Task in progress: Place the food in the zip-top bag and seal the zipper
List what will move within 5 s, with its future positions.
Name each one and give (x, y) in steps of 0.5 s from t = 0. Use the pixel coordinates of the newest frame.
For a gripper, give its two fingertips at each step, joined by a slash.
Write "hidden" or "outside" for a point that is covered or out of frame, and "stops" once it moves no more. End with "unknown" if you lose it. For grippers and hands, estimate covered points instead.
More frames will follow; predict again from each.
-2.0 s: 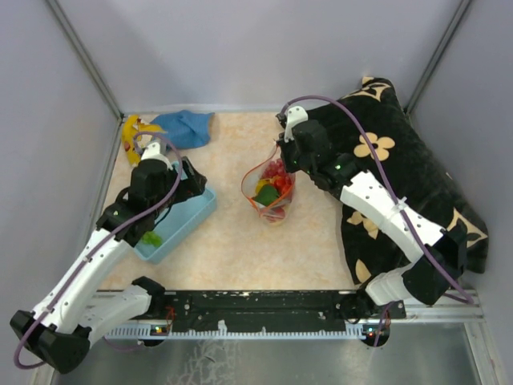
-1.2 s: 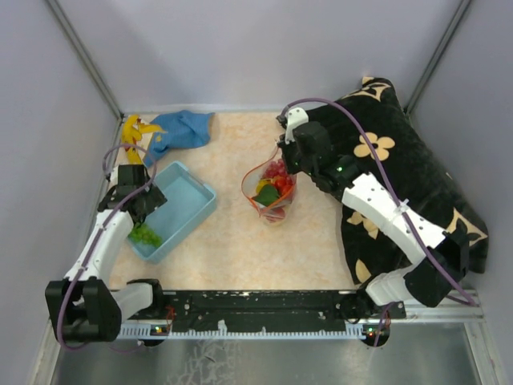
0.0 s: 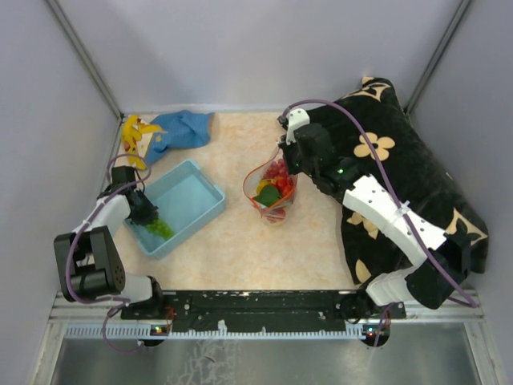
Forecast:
green grape bunch: (158, 228) (158, 210) (168, 196) (185, 179) (227, 177) (261, 181) (272, 182) (269, 187) (271, 189) (273, 190) (275, 191)
robot's left gripper: (154, 220)/(156, 218) (152, 207)/(152, 207) (164, 193)/(164, 193) (179, 175)/(179, 175) (224, 170)/(224, 170) (258, 173)/(258, 173) (272, 174)/(272, 174) (267, 181)/(267, 181) (277, 167)/(277, 167) (263, 165)/(275, 165) (225, 153)/(243, 158)

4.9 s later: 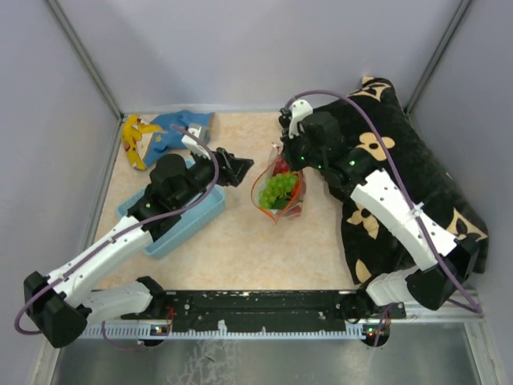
green grape bunch: (277, 189) (267, 197) (265, 211) (262, 213) (264, 211) (264, 207) (290, 219) (292, 224) (283, 223) stops
clear zip-top bag of fruit with orange zipper: (279, 187) (269, 194) (269, 207) (268, 209) (261, 207) (261, 205) (288, 209) (297, 211) (295, 211) (295, 211) (290, 212)
robot's left gripper: (234, 155)/(252, 160) (233, 160)/(247, 173) (246, 162)/(251, 178) (249, 180)/(249, 180) (240, 184)/(240, 184) (239, 183)/(239, 183) (243, 191)/(244, 195) (252, 201)/(253, 217) (260, 208)/(262, 222) (267, 212)/(267, 217) (261, 211)/(261, 211)
robot's right gripper: (281, 155)/(282, 155) (267, 165)/(268, 165) (255, 180)/(255, 180) (252, 183)/(253, 181) (265, 179)/(273, 171) (289, 188)/(294, 185) (300, 183)/(300, 183) stops

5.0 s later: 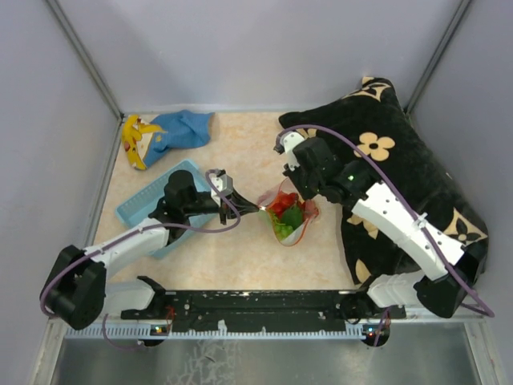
green grape bunch: (282, 226) (277, 229) (277, 229) (281, 230) (281, 229) (279, 226) (273, 221) stops
clear zip-top bag of fruit with orange zipper: (289, 212) (286, 217) (286, 217) (288, 214) (289, 213) (290, 210) (286, 207) (283, 205) stops
robot's left gripper: (259, 209)/(259, 209) (256, 211)/(256, 211) (256, 211)/(256, 211) (258, 205)/(259, 217) (266, 210)/(267, 220) (264, 215)/(264, 215) (260, 204)/(260, 204) stops
robot's right gripper: (299, 186)/(301, 184) (287, 192)/(300, 180) (291, 190)/(292, 189) (291, 186)/(291, 186) (290, 186)/(290, 186) (294, 182)/(294, 181) (289, 189)/(302, 174) (266, 213)/(268, 194) (253, 205)/(255, 192) (252, 199)/(253, 189) (260, 195)/(260, 193)

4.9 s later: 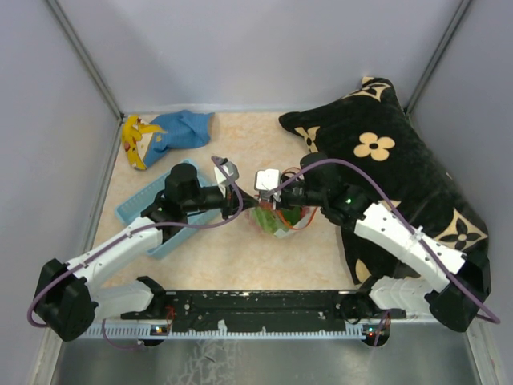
green grape bunch: (270, 220) (272, 220) (273, 218) (267, 218) (274, 214) (279, 213) (277, 216) (274, 217) (266, 212) (261, 208) (255, 203)
clear zip-top bag of fruit with orange zipper: (281, 207) (281, 208) (281, 209) (276, 213) (288, 211) (296, 211) (293, 215) (290, 215) (285, 211) (278, 206) (272, 201)
robot's left gripper: (258, 202)/(258, 202) (261, 199)/(263, 206) (266, 202)/(266, 202) (257, 199)/(257, 199) (242, 188)/(242, 188) (250, 185)/(254, 202) (275, 189)/(275, 207) (275, 196)/(275, 196) (257, 188)/(257, 188) (243, 182)/(243, 182) (236, 180)/(236, 180)
robot's right gripper: (259, 195)/(259, 193) (260, 198)/(261, 195) (260, 197)/(261, 194) (273, 193)/(274, 190) (293, 187)/(293, 185) (291, 191)/(291, 188) (282, 194)/(283, 192) (286, 192)/(286, 189) (295, 192)/(295, 190) (303, 191)/(304, 188) (311, 191)/(313, 189)

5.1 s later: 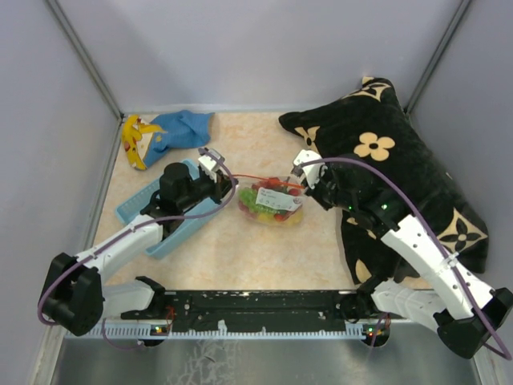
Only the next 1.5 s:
green grape bunch: (254, 202) (253, 198) (240, 204) (232, 213)
clear zip-top bag of fruit with orange zipper: (271, 200) (270, 197) (256, 209) (246, 224)
robot's left gripper: (236, 180)/(236, 180) (234, 166)/(244, 172) (207, 156)/(227, 160) (132, 175)/(159, 175)
robot's right gripper: (310, 189)/(311, 187) (301, 178)/(318, 166) (316, 167)/(343, 161) (369, 180)/(399, 182)

